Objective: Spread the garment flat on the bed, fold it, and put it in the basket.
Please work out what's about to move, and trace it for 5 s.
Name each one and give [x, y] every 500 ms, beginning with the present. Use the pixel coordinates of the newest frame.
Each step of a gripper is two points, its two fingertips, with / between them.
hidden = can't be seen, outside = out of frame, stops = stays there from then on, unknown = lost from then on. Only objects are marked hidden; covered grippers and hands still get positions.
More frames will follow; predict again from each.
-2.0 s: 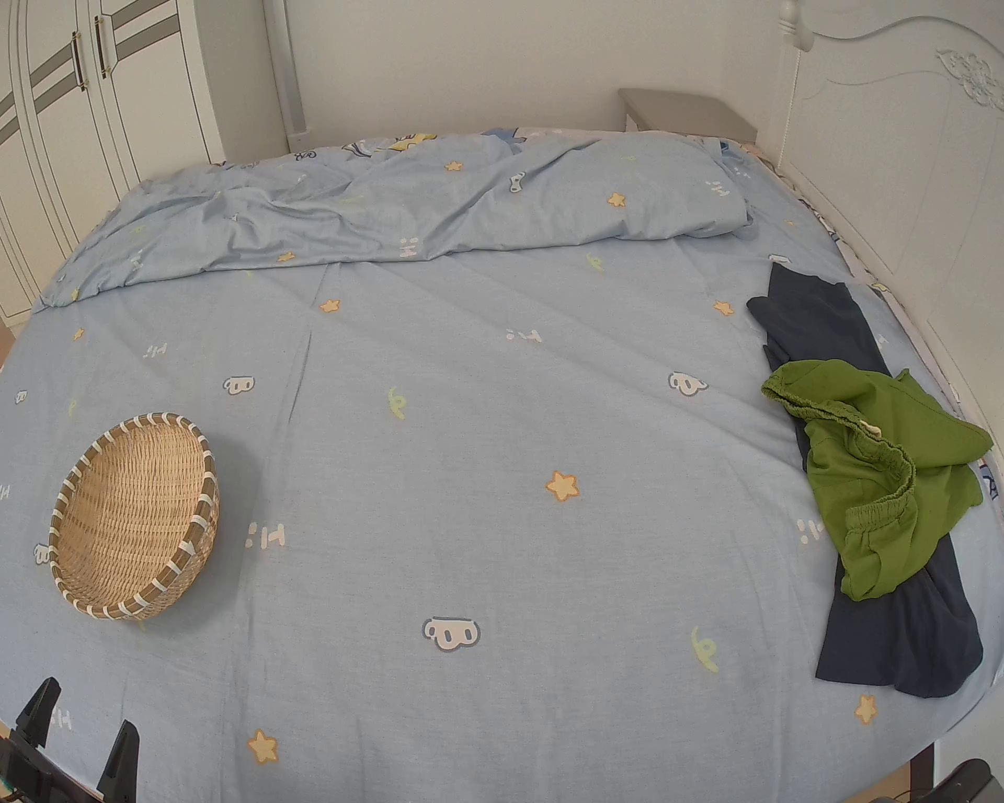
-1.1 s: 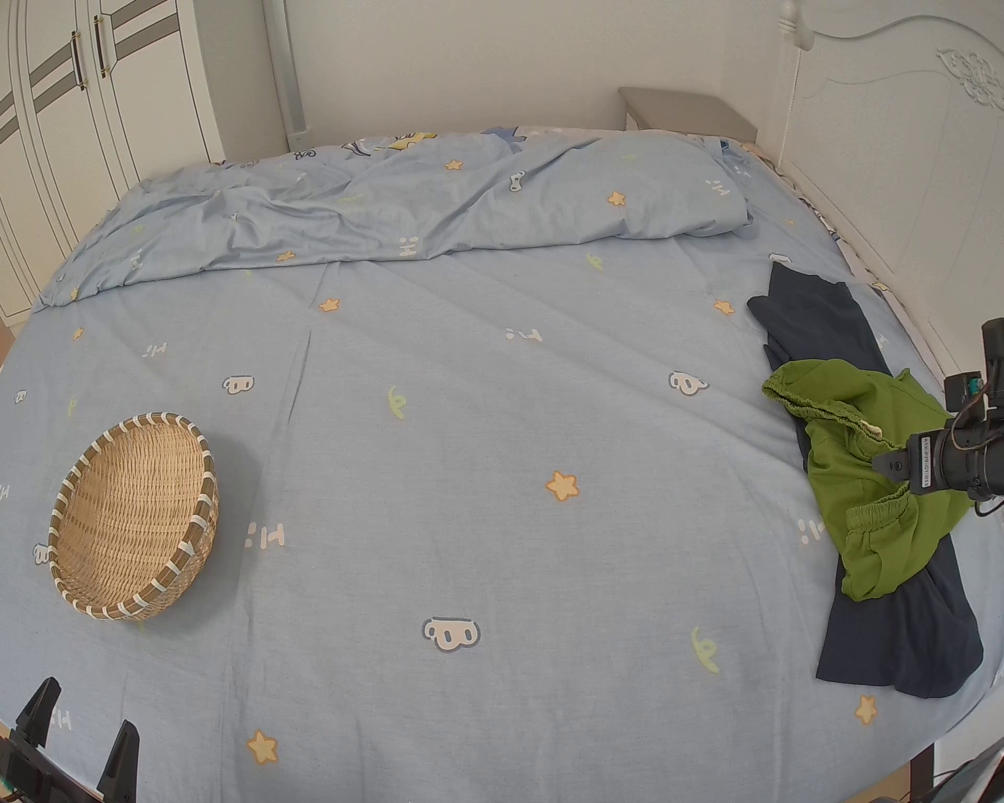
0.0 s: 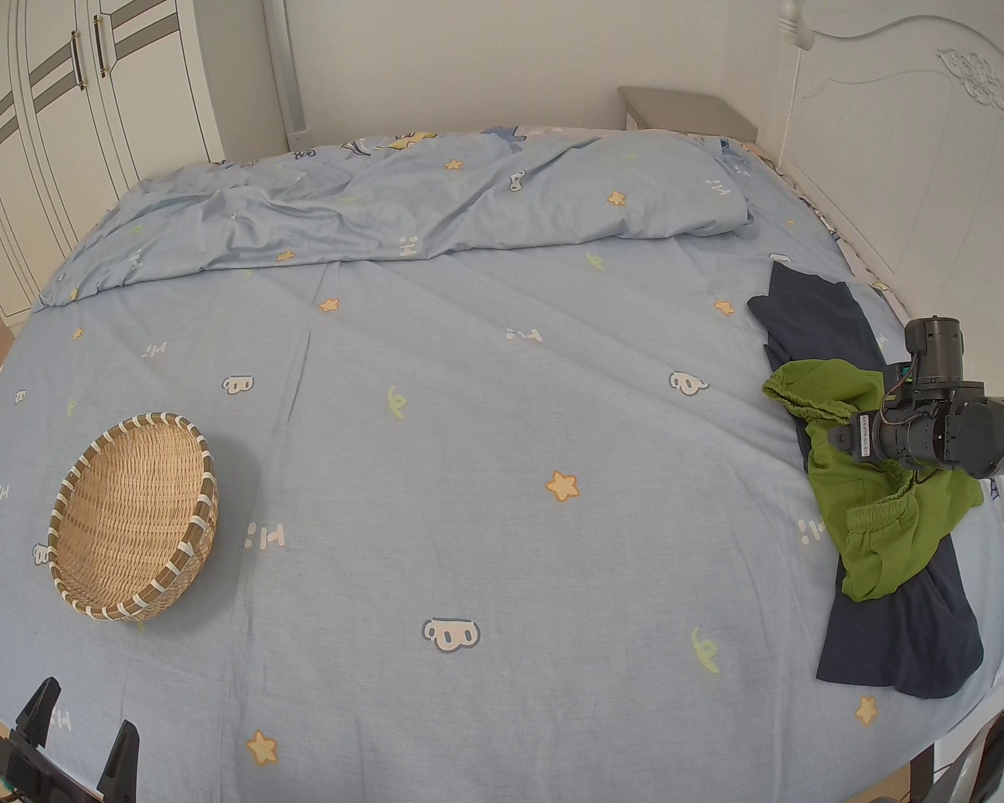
green shorts: [880, 464] [880, 464] [880, 464] [883, 467] [878, 452] [823, 462] [738, 481] [662, 508] [585, 535] [573, 541] [573, 541]
robot's left gripper: [52, 675]/[124, 719] [52, 675]/[124, 719] [52, 675]/[124, 719] [52, 675]/[124, 719] [52, 675]/[124, 719] [52, 675]/[124, 719] [52, 675]/[124, 719] [52, 675]/[124, 719] [52, 675]/[124, 719] [49, 673]/[122, 718] [6, 623]/[51, 687]
robot's right gripper: [827, 437]/[889, 426] [832, 430]/[891, 421] [856, 437]/[863, 437] [857, 432]/[864, 431] [826, 353]/[834, 355] [757, 364]/[766, 370] [575, 364]/[587, 370] [410, 376]/[424, 381] [380, 414]/[435, 427] [375, 455]/[481, 468] [546, 385]/[633, 419]

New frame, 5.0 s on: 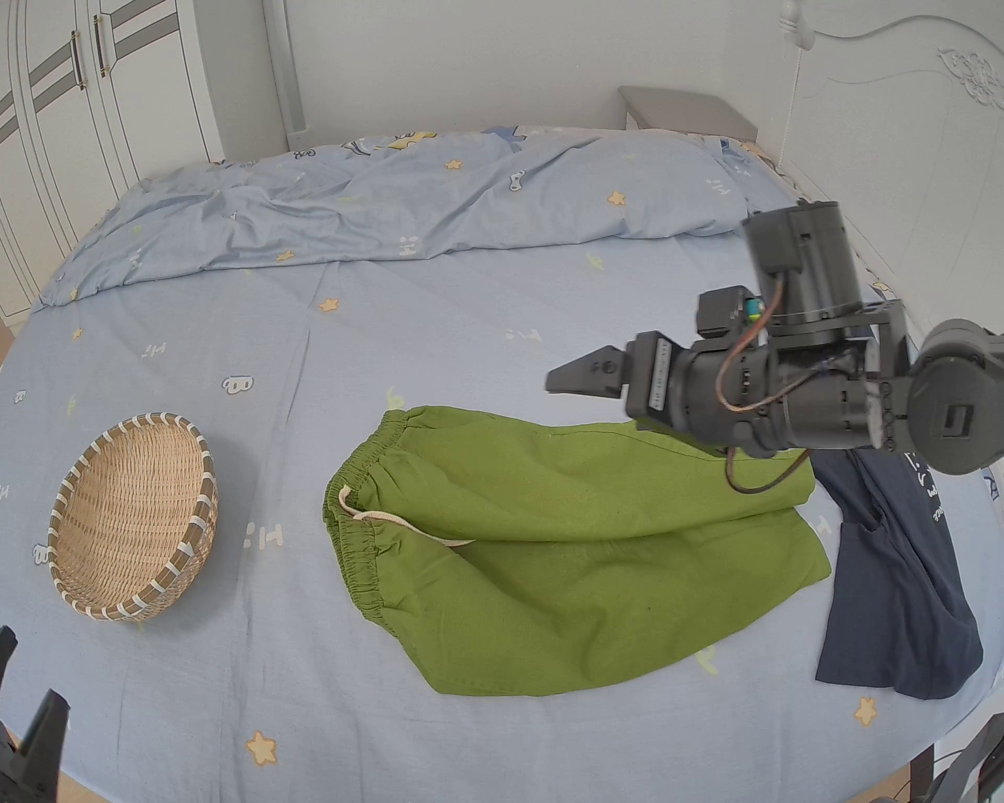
green shorts: [573, 541] [573, 541] [573, 541] [573, 541] [573, 541] [573, 541] [572, 540] [565, 547] [548, 563] stops
robot's left gripper: [6, 623]/[51, 687] [140, 554]/[160, 585] [278, 593]/[313, 639] [328, 576]/[360, 626] [363, 586]/[395, 637] [372, 580]/[404, 630] [388, 596]/[391, 601] [372, 631]/[376, 633] [336, 664]/[340, 664] [327, 656]/[331, 657] [322, 653]/[326, 654]
robot's right gripper: [546, 385]/[633, 419] [689, 389]/[750, 434] [756, 405]/[803, 452] [785, 394]/[826, 442] [790, 387]/[830, 437] [789, 385]/[829, 435] [786, 389]/[825, 438] [784, 396]/[825, 444] [801, 462]/[839, 496] [804, 550]/[834, 565] [778, 573]/[806, 591]

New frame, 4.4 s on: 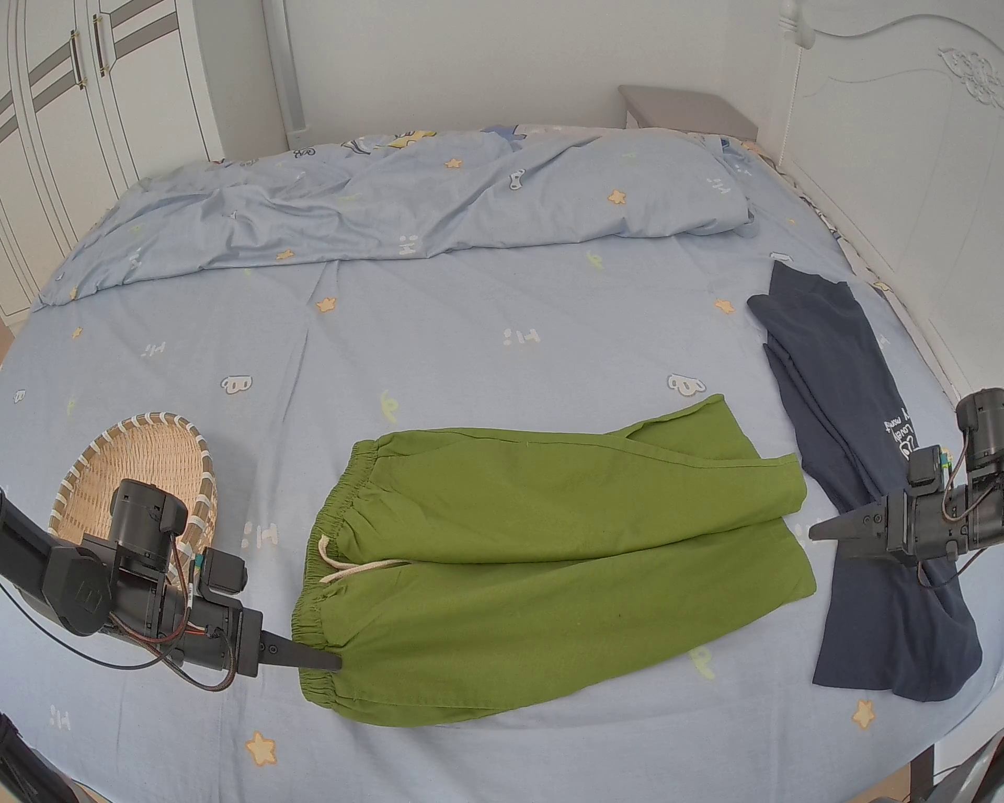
green shorts: [544, 561] [543, 561] [541, 561] [540, 561] [539, 567] [537, 596] [535, 625] [533, 650] [531, 658] stops
robot's left gripper: [329, 655]/[332, 655] [323, 655]/[327, 655] [321, 651]/[324, 652] [320, 650]/[324, 651] [320, 651]/[324, 651] [306, 676]/[310, 675] [277, 699]/[281, 698] [269, 743]/[274, 742] [262, 750]/[267, 749] [242, 759]/[282, 755] [228, 749]/[272, 744]
robot's right gripper: [808, 534]/[838, 550] [781, 573]/[810, 590] [770, 571]/[791, 594] [763, 570]/[780, 596] [771, 581]/[772, 584] [779, 599]/[780, 602] [762, 696]/[764, 696] [771, 737]/[774, 737] [771, 749]/[773, 748] [763, 752]/[780, 750] [778, 730]/[807, 718]

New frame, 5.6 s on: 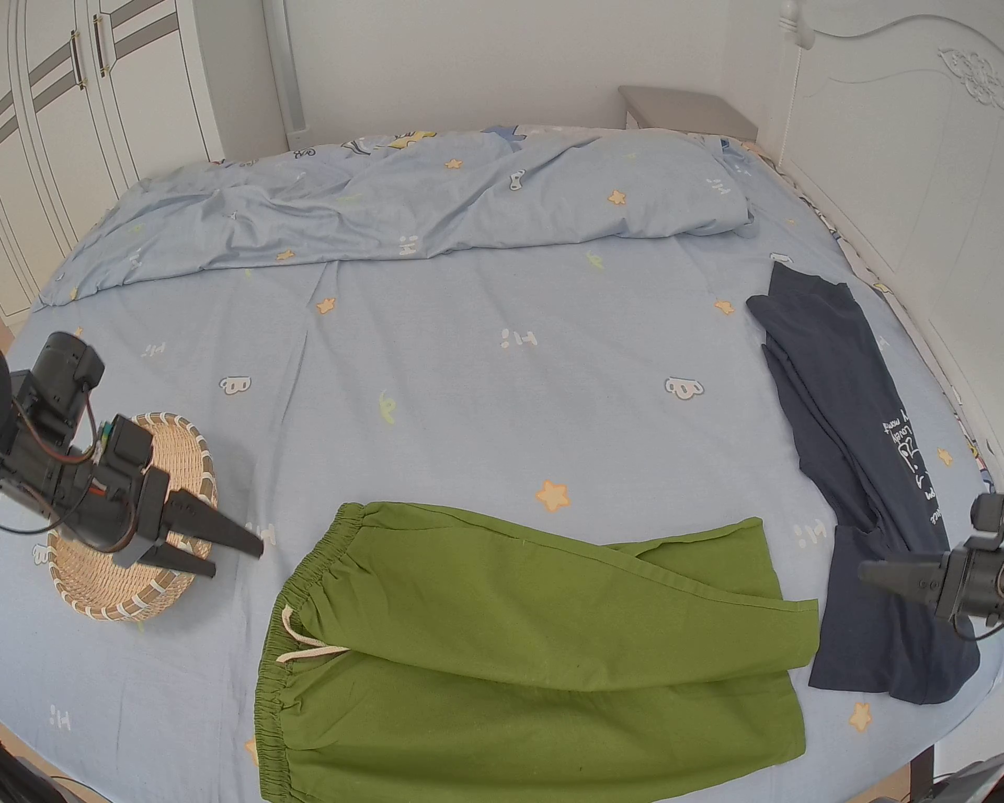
green shorts: [533, 660] [533, 660] [533, 660] [535, 660] [528, 655] [527, 654] [527, 654] [528, 649] [531, 625] [535, 601] [536, 578]
robot's left gripper: [210, 564]/[254, 541] [292, 493]/[338, 460] [327, 519]/[373, 489] [356, 516]/[360, 514] [331, 502]/[335, 499] [329, 499]/[334, 496] [329, 499]/[333, 495] [327, 499]/[332, 495] [322, 493]/[327, 490] [302, 469]/[306, 465] [283, 446]/[287, 442]
robot's right gripper: [857, 571]/[883, 559] [846, 526]/[876, 514] [833, 545]/[865, 530] [832, 547]/[865, 532] [823, 587]/[857, 579] [789, 606]/[825, 601] [767, 610]/[799, 606] [782, 599]/[785, 598] [790, 510]/[792, 511] [803, 373]/[806, 374] [754, 313]/[757, 315]

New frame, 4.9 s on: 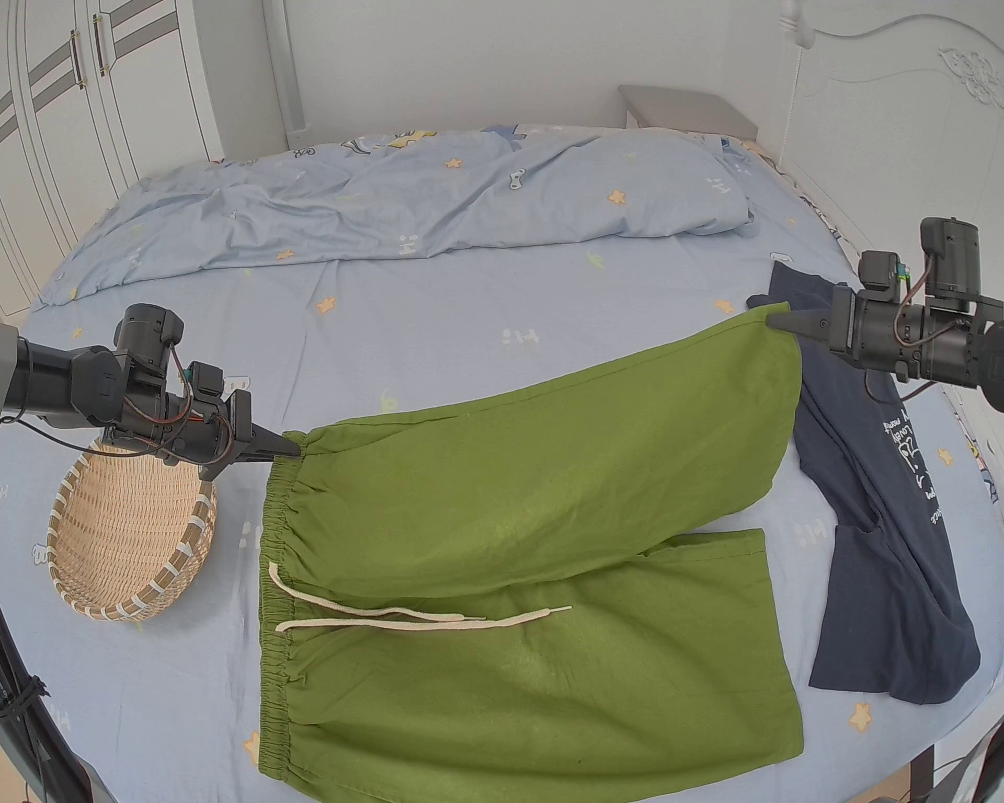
green shorts: [538, 582] [530, 565] [524, 558] [522, 558] [521, 561] [521, 565] [523, 569] stops
robot's left gripper: [288, 449]/[292, 446] [270, 435]/[273, 432] [263, 418]/[267, 415] [263, 414]/[266, 411] [261, 416]/[265, 414] [252, 426]/[279, 408] [253, 430]/[291, 404] [254, 468]/[291, 433] [255, 626]/[286, 594] [264, 745]/[298, 741] [266, 725]/[298, 711]
robot's right gripper: [765, 322]/[768, 323] [717, 293]/[720, 294] [692, 294]/[696, 295] [681, 314]/[684, 314] [673, 327]/[677, 327] [667, 339]/[676, 340] [648, 331]/[697, 341] [690, 374]/[739, 390] [733, 479]/[781, 489] [779, 511]/[824, 516] [789, 505]/[832, 509]

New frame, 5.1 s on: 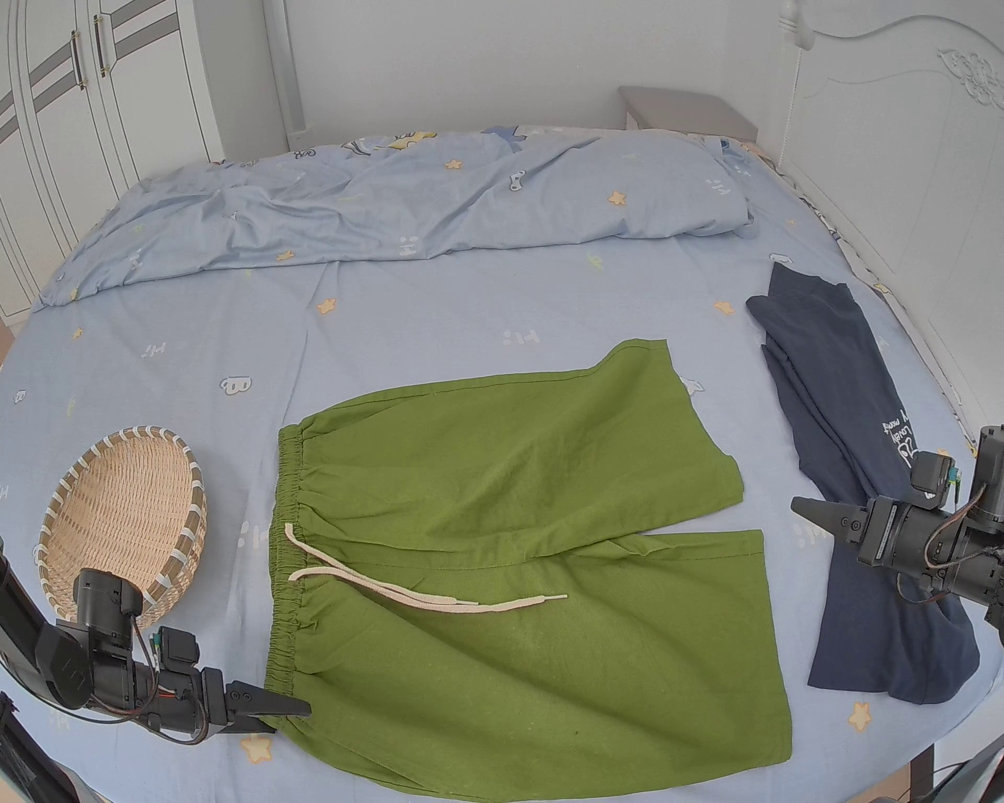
green shorts: [524, 574] [526, 573] [525, 575] [521, 582] [519, 586] [519, 586] [519, 587] [519, 587] [518, 589] [518, 613] [516, 624]
robot's left gripper: [270, 720]/[302, 704] [285, 709]/[310, 695] [291, 713]/[294, 711] [267, 737]/[270, 736] [262, 747]/[266, 746] [262, 745]/[266, 744] [263, 747]/[266, 746] [262, 745]/[266, 744] [259, 741]/[262, 741] [251, 776]/[255, 775] [236, 783]/[240, 782]
robot's right gripper: [789, 505]/[832, 509] [788, 504]/[832, 508] [788, 507]/[832, 511] [771, 650]/[811, 641] [764, 719]/[808, 698] [750, 762]/[787, 741] [737, 762]/[770, 741] [736, 769]/[761, 754] [751, 770]/[754, 769] outside [787, 788]/[790, 786]

